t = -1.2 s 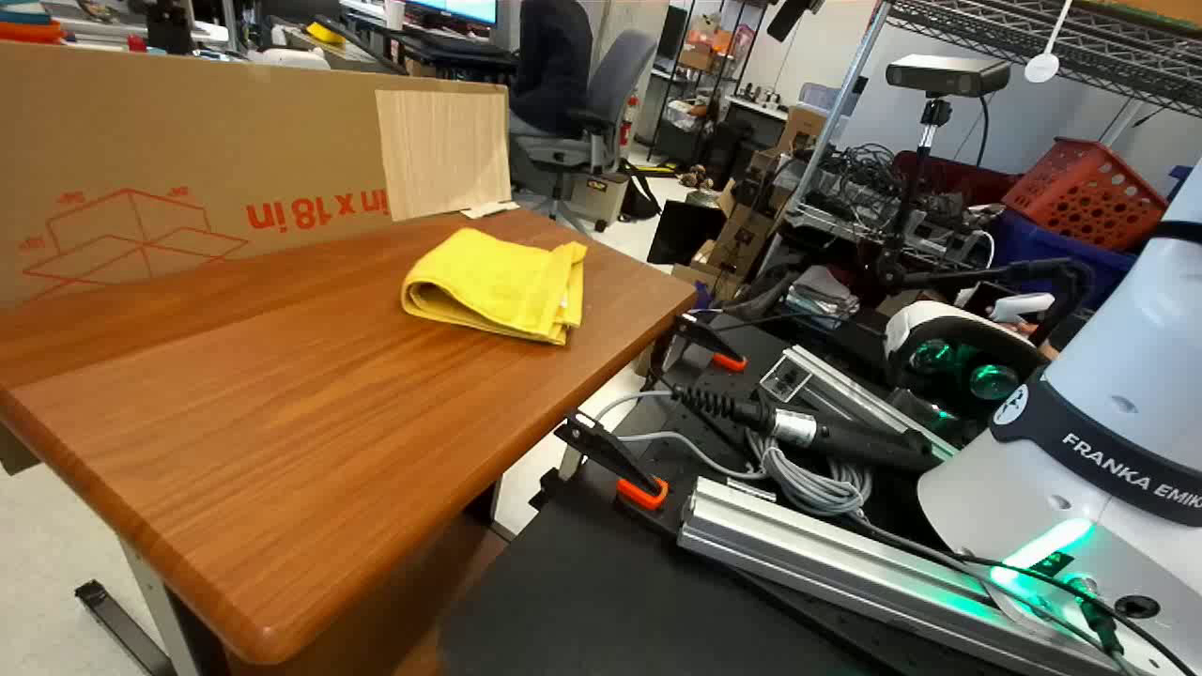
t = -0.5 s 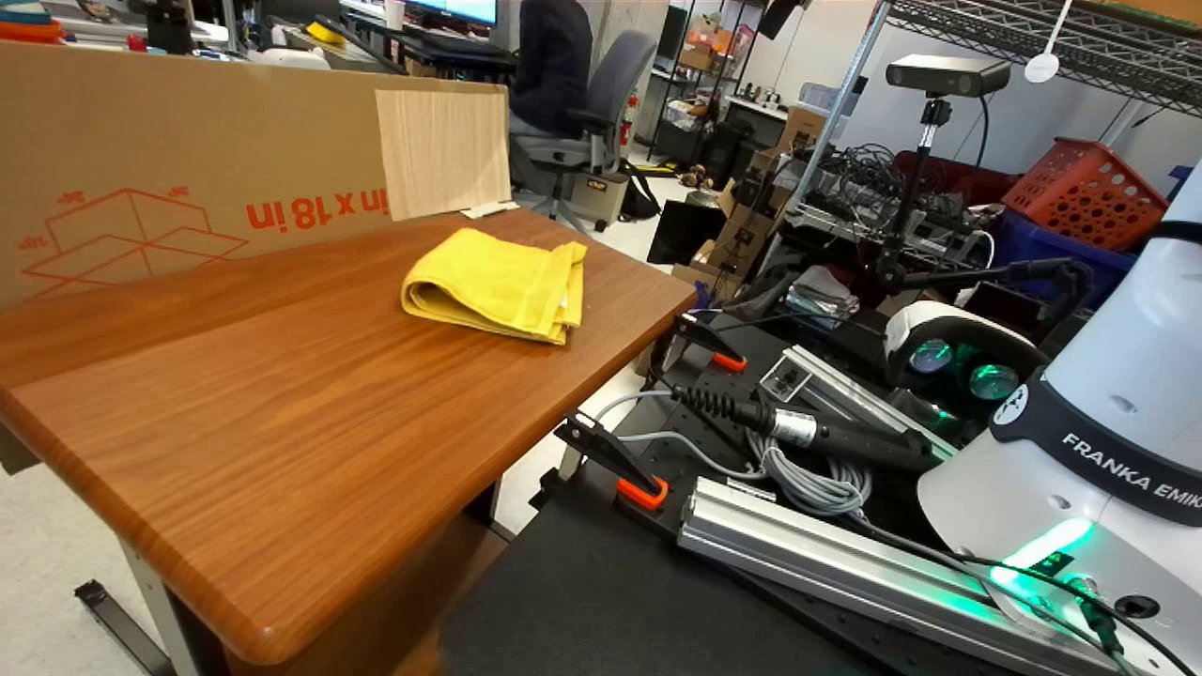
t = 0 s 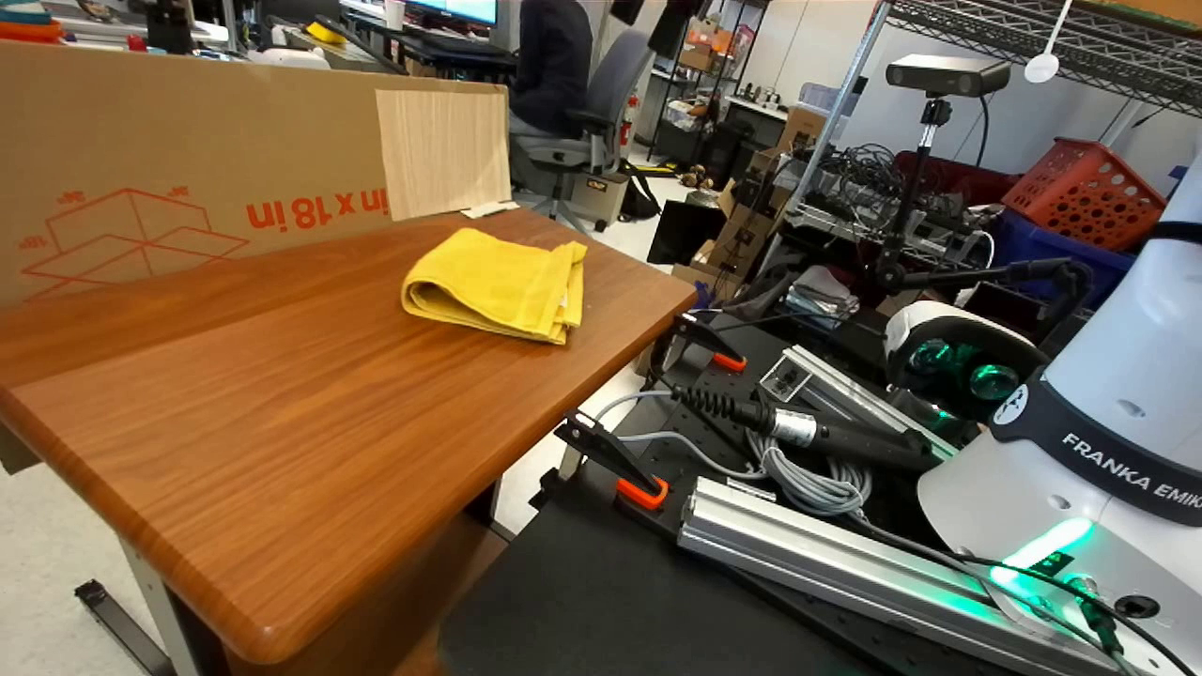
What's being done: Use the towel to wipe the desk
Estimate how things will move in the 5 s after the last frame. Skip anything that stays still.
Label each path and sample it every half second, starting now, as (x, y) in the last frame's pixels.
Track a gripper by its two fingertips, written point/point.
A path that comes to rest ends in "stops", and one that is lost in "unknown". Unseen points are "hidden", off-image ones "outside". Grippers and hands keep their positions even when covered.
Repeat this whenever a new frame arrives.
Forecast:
yellow folded towel: (498, 285) (498, 285) (498, 285) (498, 285) (498, 285) (489, 287) (449, 287) (459, 285) (484, 283) (520, 277) (536, 268)
gripper: (656, 52)/(623, 25) (577, 124)/(522, 117) (548, 182)/(492, 198) (550, 192)/(495, 206) (549, 242)/(491, 257) (516, 289)/(447, 307) (467, 283)/(385, 301) (434, 276)/(343, 290) (488, 260)/(408, 262) (527, 300)/(451, 307) (553, 278)/(482, 273)

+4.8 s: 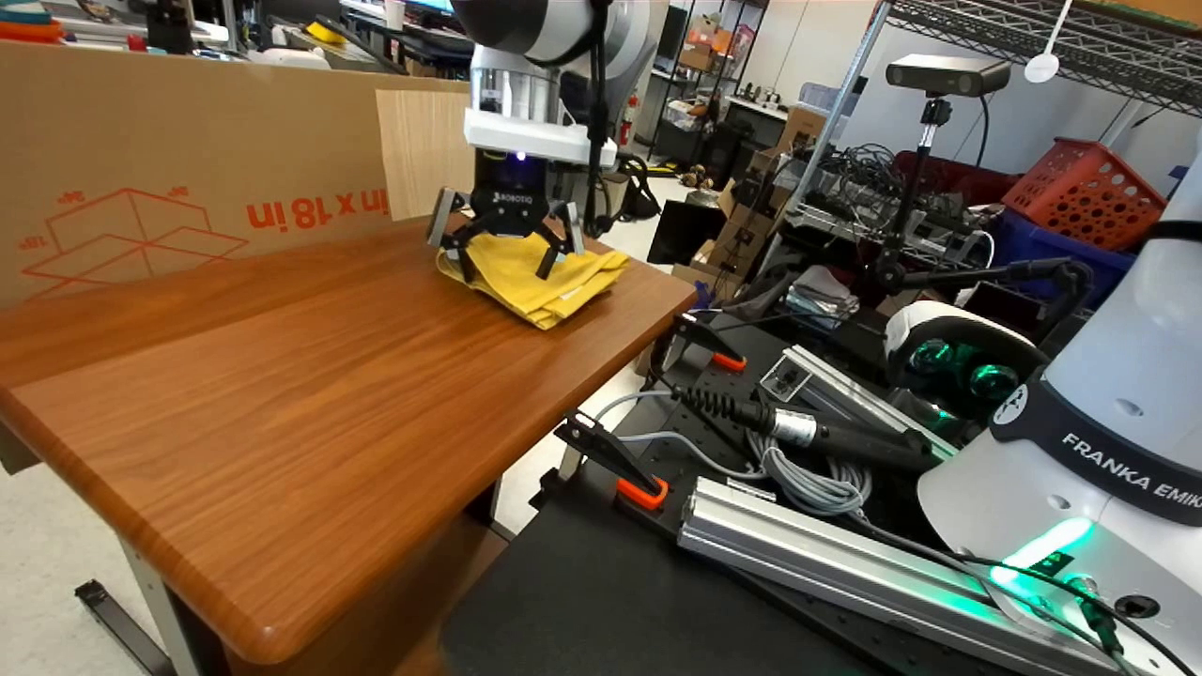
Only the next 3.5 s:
yellow folded towel: (533, 270) (541, 265) (548, 259) (466, 279) (363, 304) (321, 324) stops
gripper: (539, 291)/(465, 290) (568, 268)/(501, 259) (552, 272)/(484, 263) (479, 294)/(395, 292) (381, 304)/(271, 319) (310, 339)/(169, 378) (309, 348)/(169, 392) (310, 348)/(169, 393)

